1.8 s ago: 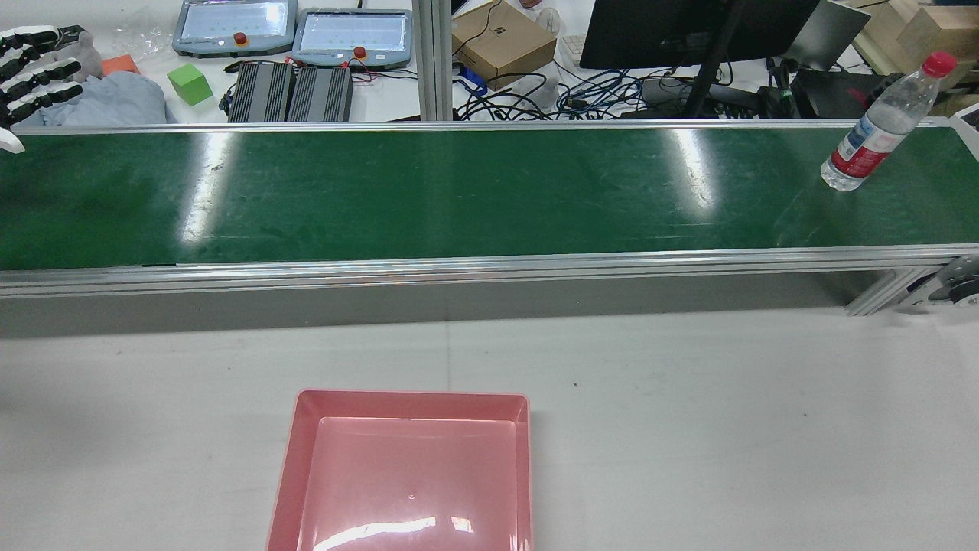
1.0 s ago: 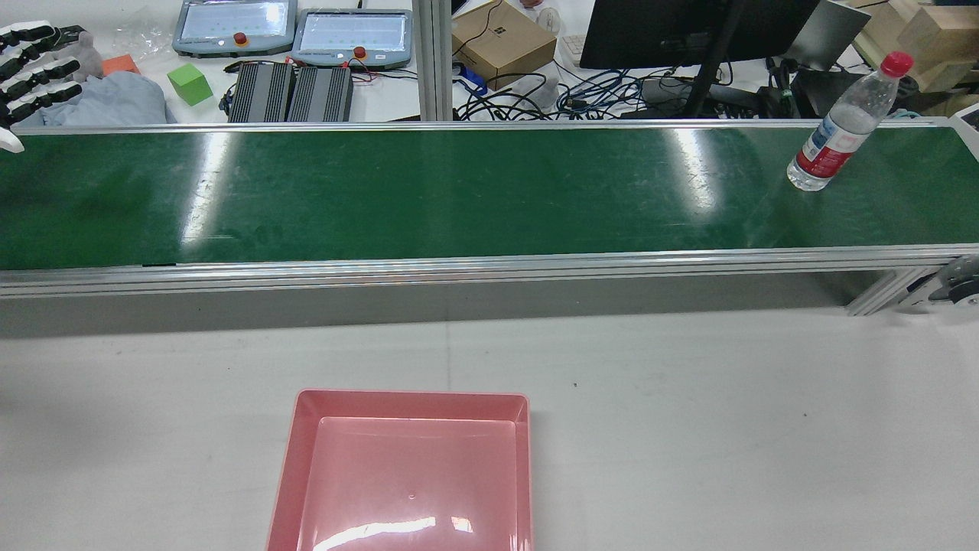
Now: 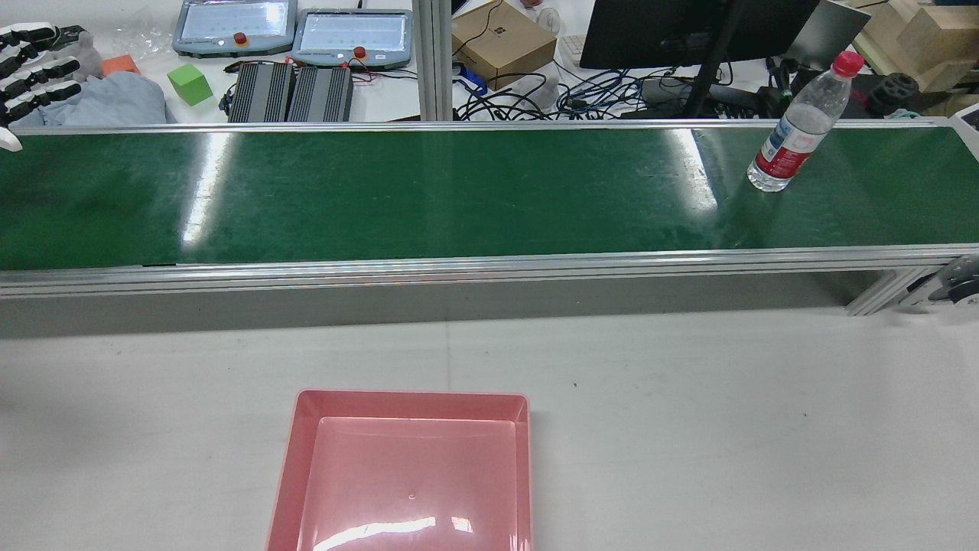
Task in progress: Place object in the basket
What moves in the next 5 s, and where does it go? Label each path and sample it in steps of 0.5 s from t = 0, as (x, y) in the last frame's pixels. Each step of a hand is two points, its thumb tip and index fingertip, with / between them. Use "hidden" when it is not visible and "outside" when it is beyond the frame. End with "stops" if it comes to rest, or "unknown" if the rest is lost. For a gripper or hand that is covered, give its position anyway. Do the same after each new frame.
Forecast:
clear water bottle with red cap: (805, 126) (782, 126) (759, 126) (736, 126) (714, 126) (691, 126) (669, 126) (645, 126) (621, 126) (597, 126) (572, 126)

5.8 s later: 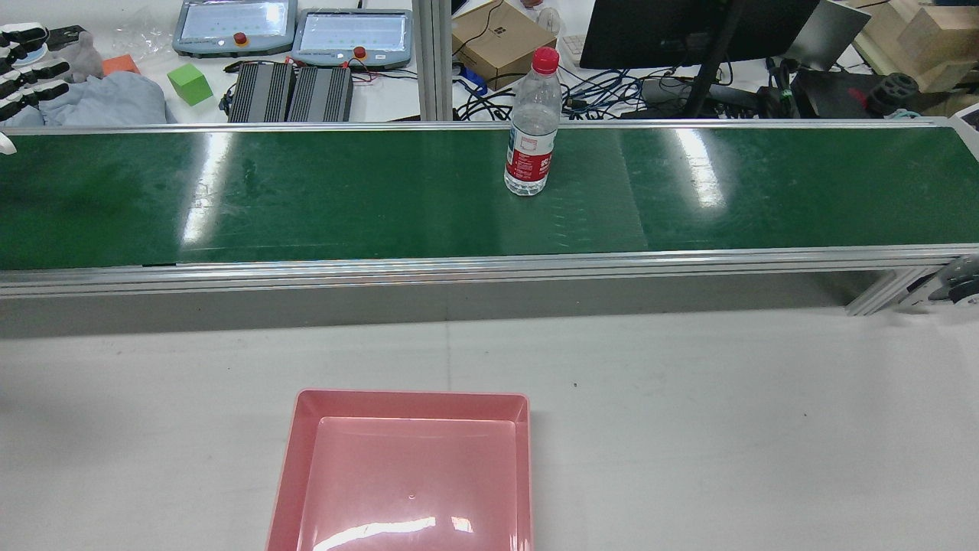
clear water bottle with red cap: (534, 126) (509, 126) (485, 126) (461, 126) (434, 126) (408, 126) (383, 126) (359, 126) (331, 126) (305, 126) (279, 126)
five-fingered robot hand: (14, 150)/(46, 32) (11, 147)/(44, 31) (10, 145)/(44, 29) (9, 144)/(44, 27) (11, 146)/(41, 25) (15, 147)/(47, 28) (36, 150)/(68, 33) (56, 152)/(90, 38) (71, 152)/(105, 34) (90, 153)/(126, 36) (124, 158)/(160, 42)

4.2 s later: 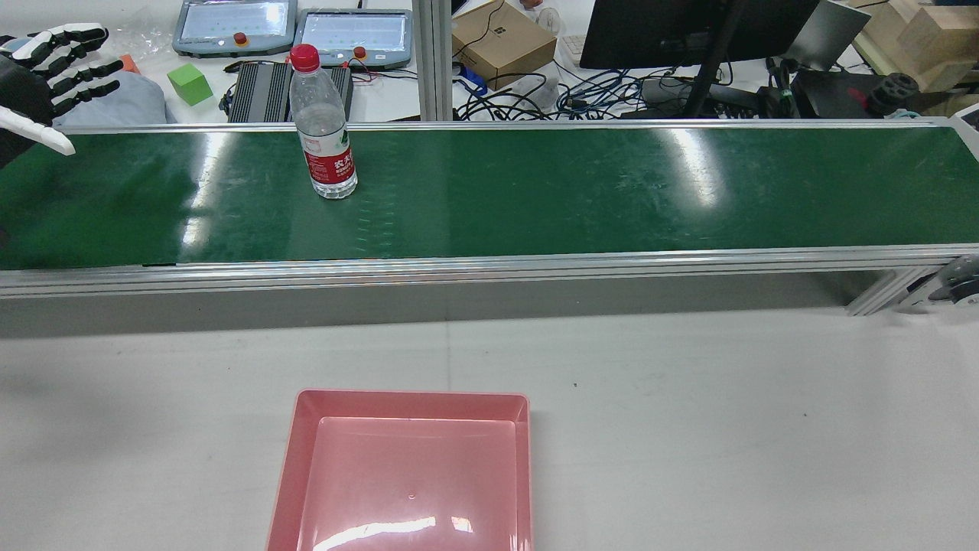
clear water bottle with red cap: (321, 126) (295, 126) (269, 126) (242, 126) (215, 126) (192, 124) (158, 124) (164, 177) (179, 240) (206, 300) (255, 352)
five-fingered robot hand: (72, 152)/(107, 34) (101, 155)/(138, 38) (150, 163)/(181, 49) (197, 167)/(222, 52) (215, 166)/(239, 50) (221, 152)/(211, 56) (175, 128)/(168, 48) (189, 198)/(184, 88) (218, 286)/(213, 138) (252, 364)/(247, 190) (297, 424)/(291, 244)

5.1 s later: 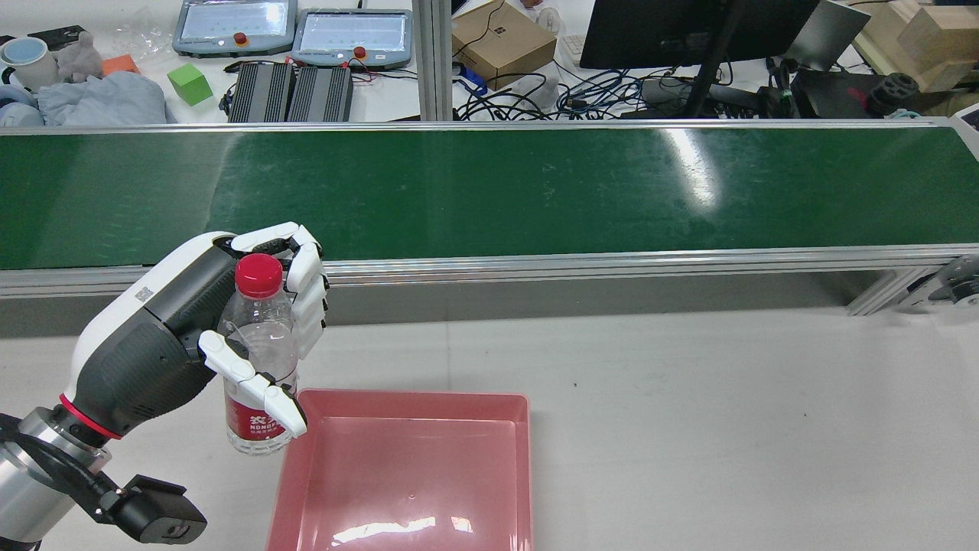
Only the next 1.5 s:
clear water bottle with red cap: (260, 358) (316, 401) (373, 444) (427, 485)
pink plastic basket: (404, 484) (397, 484) (390, 484) (384, 484)
five-fingered robot hand: (301, 430)/(295, 249) (280, 419)/(311, 233) (259, 408)/(327, 216) (239, 398)/(343, 201)

